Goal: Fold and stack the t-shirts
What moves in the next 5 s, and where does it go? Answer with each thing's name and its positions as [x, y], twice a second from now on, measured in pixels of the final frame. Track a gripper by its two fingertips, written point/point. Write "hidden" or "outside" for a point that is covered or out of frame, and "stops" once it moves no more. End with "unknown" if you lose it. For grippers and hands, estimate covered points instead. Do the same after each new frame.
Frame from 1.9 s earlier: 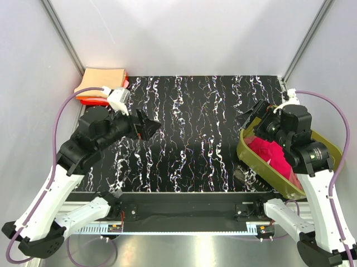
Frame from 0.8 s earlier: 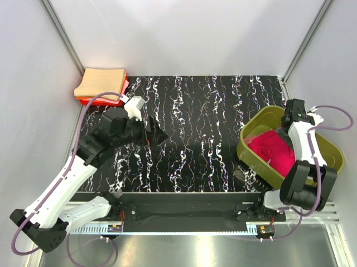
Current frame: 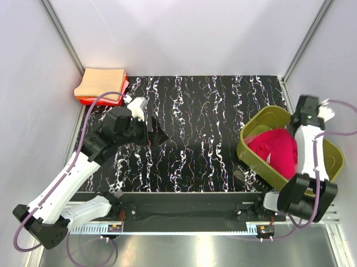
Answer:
bright red t-shirt: [277, 151] [260, 92] [205, 112] [177, 134] [177, 134] [176, 134] [170, 133] [165, 135] stops
robot's left gripper: [150, 135]/[167, 138] [150, 135]/[167, 138] [145, 137]/[162, 138] [150, 149]/[167, 148] [181, 143]/[195, 145] [184, 148]/[184, 148] [132, 135]/[132, 135] [116, 129]/[120, 127] [136, 145]/[143, 143] [158, 154]/[165, 156] [158, 156]/[163, 157]
robot's right gripper: [293, 132]/[293, 132] [293, 22]/[293, 22] [196, 70]/[200, 73] [207, 101]/[216, 103] [215, 103]/[224, 105] [220, 103]/[229, 105] [202, 120]/[210, 119] [199, 128]/[206, 127] [199, 127]/[207, 126] [201, 128]/[209, 127] [202, 128]/[210, 126]

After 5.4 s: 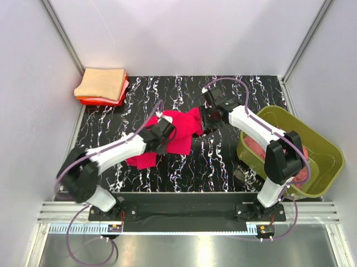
bright red t-shirt: [164, 135] [158, 135] [152, 138] [152, 139] [155, 139] [155, 139] [155, 139] [155, 137] [170, 132] [175, 132] [171, 124]
robot's left gripper: [160, 149]/[160, 149] [127, 135]/[127, 135] [83, 123]/[83, 123] [102, 127]/[102, 127] [110, 127]/[110, 127] [112, 128]/[112, 128] [114, 128]/[114, 128] [115, 124]/[115, 124] [98, 93]/[98, 93] [93, 89]/[93, 89] [105, 24]/[105, 24]
robot's right gripper: [202, 129]/[210, 128] [202, 130]/[210, 129] [202, 131]/[210, 130] [203, 140]/[212, 139] [203, 140]/[210, 141] [205, 137]/[213, 137] [205, 140]/[210, 140] [209, 135]/[209, 135] [246, 82]/[246, 82] [232, 82]/[232, 82] [255, 43]/[255, 43]

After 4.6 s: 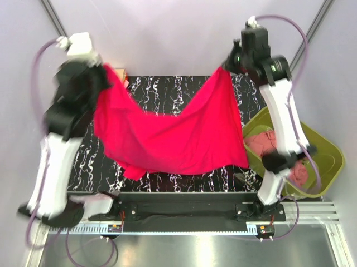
bright red t-shirt: [172, 132] [171, 122] [169, 112] [170, 114] [171, 122] [172, 129] [172, 130] [172, 129] [172, 128] [172, 127] [165, 106]
robot's left gripper: [102, 69]/[102, 69] [97, 25]/[97, 25] [106, 103]/[106, 103] [116, 142]/[116, 142] [125, 138]/[125, 138] [123, 127]/[123, 127] [126, 120]/[126, 120] [127, 116]/[127, 116] [124, 116]/[124, 116] [121, 111]/[121, 111] [82, 74]/[82, 74]
robot's right gripper: [224, 64]/[224, 64] [258, 39]/[258, 39] [240, 107]/[240, 107] [227, 137]/[227, 137] [232, 136]/[232, 136] [237, 138]/[237, 138] [238, 138]/[238, 138] [239, 135]/[239, 135] [243, 134]/[243, 134] [241, 136]/[241, 136] [237, 111]/[237, 111]

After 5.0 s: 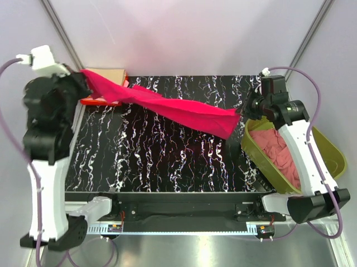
bright red t-shirt: [165, 106] [156, 99] [148, 92] [137, 79] [147, 103] [156, 123] [156, 122] [156, 121] stops
robot's left gripper: [82, 74]/[82, 74] [5, 103]/[5, 103] [64, 48]/[64, 48] [34, 6]/[34, 6] [80, 109]/[80, 109] [101, 141]/[101, 141] [103, 141]/[103, 141] [101, 135]/[101, 135] [97, 130]/[97, 130] [95, 126]/[95, 126] [93, 127]/[93, 127]
robot's right gripper: [237, 111]/[237, 111] [248, 95]/[248, 95] [213, 54]/[213, 54] [223, 31]/[223, 31] [219, 99]/[219, 99] [222, 125]/[222, 125] [223, 124]/[223, 124] [221, 121]/[221, 121] [220, 118]/[220, 118] [217, 115]/[217, 115] [217, 113]/[217, 113]

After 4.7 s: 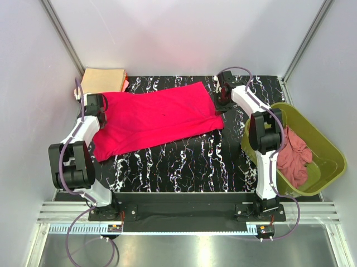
bright red t-shirt: [156, 118] [155, 118] [155, 118] [155, 117] [155, 117] [155, 117] [155, 117] [156, 118] [158, 119] [158, 119] [163, 122]
robot's left gripper: [95, 127]/[95, 127] [92, 126]/[92, 126] [93, 128]/[93, 128] [94, 127]/[94, 127] [92, 125]/[95, 123] [119, 122]/[124, 120] [123, 142]/[128, 141] [121, 142]/[126, 141] [110, 138]/[117, 133] [97, 145]/[102, 139] [92, 147]/[97, 140]
robot's right gripper: [217, 114]/[217, 114] [216, 112]/[216, 112] [213, 108]/[213, 108] [216, 110]/[216, 110] [214, 108]/[220, 107] [213, 115]/[215, 115] [218, 123]/[220, 123] [221, 125]/[223, 125] [215, 112]/[217, 112] [212, 115]/[214, 115] [225, 126]/[226, 126]

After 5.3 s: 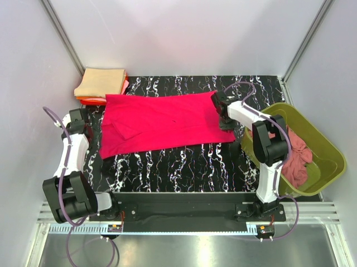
robot's left gripper: [93, 145]/[98, 139] [104, 132]/[110, 125] [110, 130]/[116, 124] [114, 126]/[117, 124] [121, 117]/[121, 117] [125, 110]/[125, 110] [131, 109]/[131, 109] [132, 108]/[132, 108] [111, 120]/[115, 118] [100, 148]/[103, 143] [102, 146]/[104, 143]
robot's right gripper: [228, 131]/[230, 131] [194, 111]/[198, 111] [190, 125]/[194, 124] [189, 124]/[193, 123] [189, 124]/[194, 123] [189, 124]/[194, 123] [189, 124]/[194, 123] [189, 124]/[194, 123] [188, 125]/[193, 124] [184, 129]/[188, 128] [185, 134]/[189, 133]

